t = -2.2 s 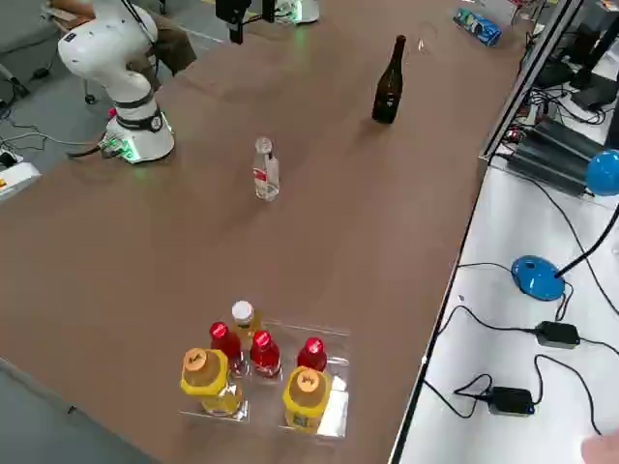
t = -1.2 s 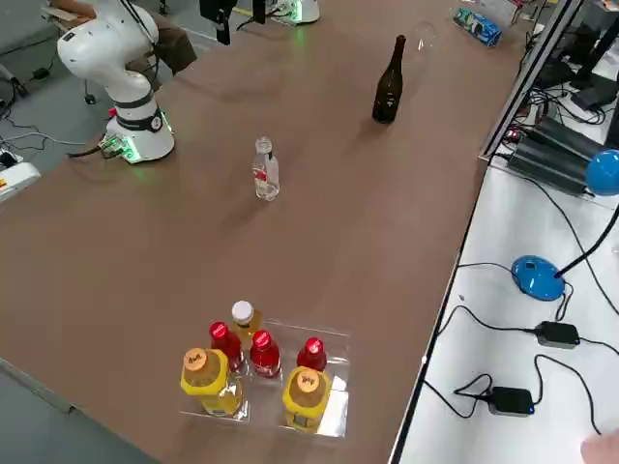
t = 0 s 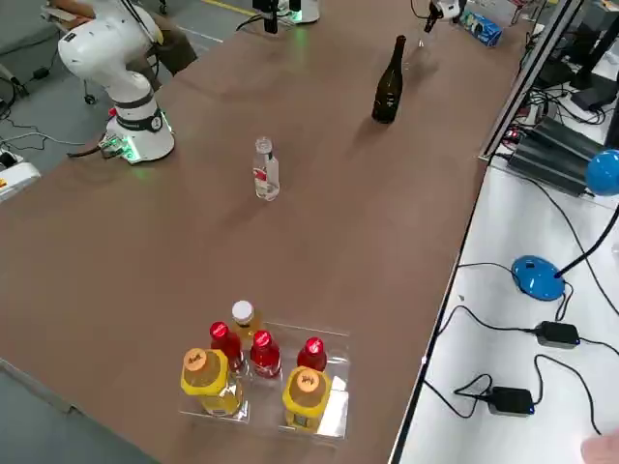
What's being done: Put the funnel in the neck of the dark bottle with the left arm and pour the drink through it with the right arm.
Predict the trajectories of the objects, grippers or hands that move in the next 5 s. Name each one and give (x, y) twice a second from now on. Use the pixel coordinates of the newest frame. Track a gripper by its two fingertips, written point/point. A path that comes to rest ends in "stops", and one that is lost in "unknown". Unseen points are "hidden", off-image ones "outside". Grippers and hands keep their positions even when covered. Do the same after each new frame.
clear plastic funnel: (423, 39) (429, 25) (435, 10) hidden hidden hidden (409, 2) (409, 5) (408, 8) (406, 13) (407, 14)
left gripper: (272, 33)/(295, 11) (272, 38)/(295, 16) (273, 43)/(294, 21) (274, 46)/(296, 24) (268, 57)/(289, 32) (250, 81)/(267, 50) (233, 104)/(246, 68) (232, 121)/(232, 85) (234, 139)/(222, 104) (240, 159)/(215, 126) (248, 168)/(222, 143)
right gripper: (427, 31)/(456, 21) outside outside outside outside outside outside outside (412, 3)/(417, 3) (413, 7)/(419, 7) outside

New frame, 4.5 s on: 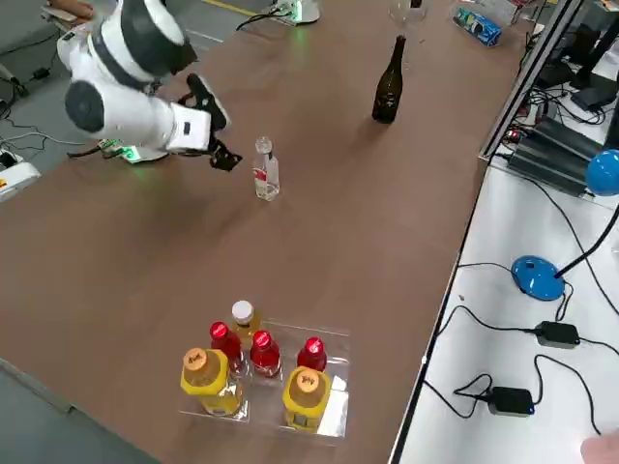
clear bottle with red label: (266, 171) (266, 171) (266, 171) (266, 171) (266, 171) (266, 171) (268, 169) (269, 168) (280, 158) (305, 136) (328, 104)
left gripper: (240, 159)/(215, 126) (248, 168)/(222, 143) (256, 177)/(228, 160) (263, 181)/(236, 163) (270, 184)/(243, 167) (275, 184)/(250, 168) (277, 178)/(255, 166) (279, 173)/(260, 164) (290, 162)/(273, 152) (314, 144)/(297, 127) (336, 113)/(320, 93)
right gripper: (413, 7)/(419, 7) outside outside outside outside (385, 17)/(411, 30) (386, 22)/(414, 34) (388, 27)/(416, 38) (390, 30)/(416, 40) (392, 31)/(412, 39) (393, 32)/(409, 38)

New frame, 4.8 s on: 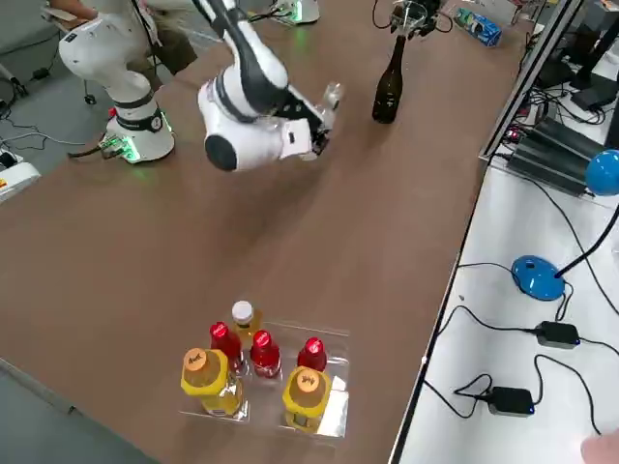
clear bottle with red label: (320, 123) (340, 75) (361, 27) (346, 9) hidden hidden hidden (389, 1) stops
left gripper: (328, 133)/(311, 112) (348, 84)/(333, 63) (368, 34)/(354, 14) outside outside outside outside outside outside outside outside

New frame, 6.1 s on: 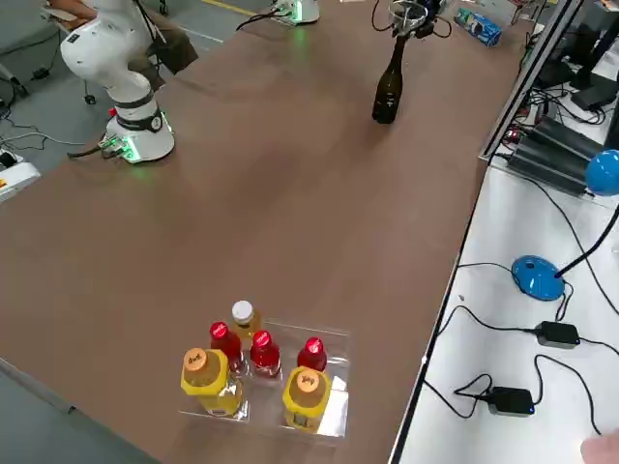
clear bottle with red label: (372, 1) (379, 10) (374, 45) (358, 80) (328, 112) (297, 144) (286, 150) (274, 156) (272, 160) (275, 163) (276, 165)
left gripper: outside (384, 16)/(378, 2) (377, 55)/(374, 35) (362, 90)/(358, 69) (335, 121)/(323, 103) (308, 153)/(288, 137) (296, 157)/(277, 145) (285, 161)/(266, 153) (283, 164)/(264, 157) (287, 168)/(268, 160) (289, 171)/(267, 162)
right gripper: (394, 34)/(407, 38) (391, 29)/(416, 40) (408, 28)/(431, 35) (418, 27)/(440, 33) outside outside outside outside outside outside outside

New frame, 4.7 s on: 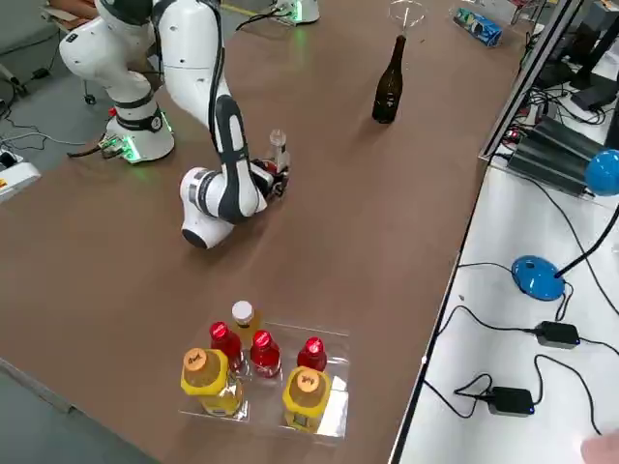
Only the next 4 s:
left gripper: (288, 169)/(269, 161) (289, 173)/(265, 162) (291, 176)/(262, 162) (286, 181)/(256, 163) (278, 186)/(250, 164) (272, 181)/(248, 157) (271, 140)/(263, 114) (271, 99)/(279, 72) (271, 66)/(291, 38)

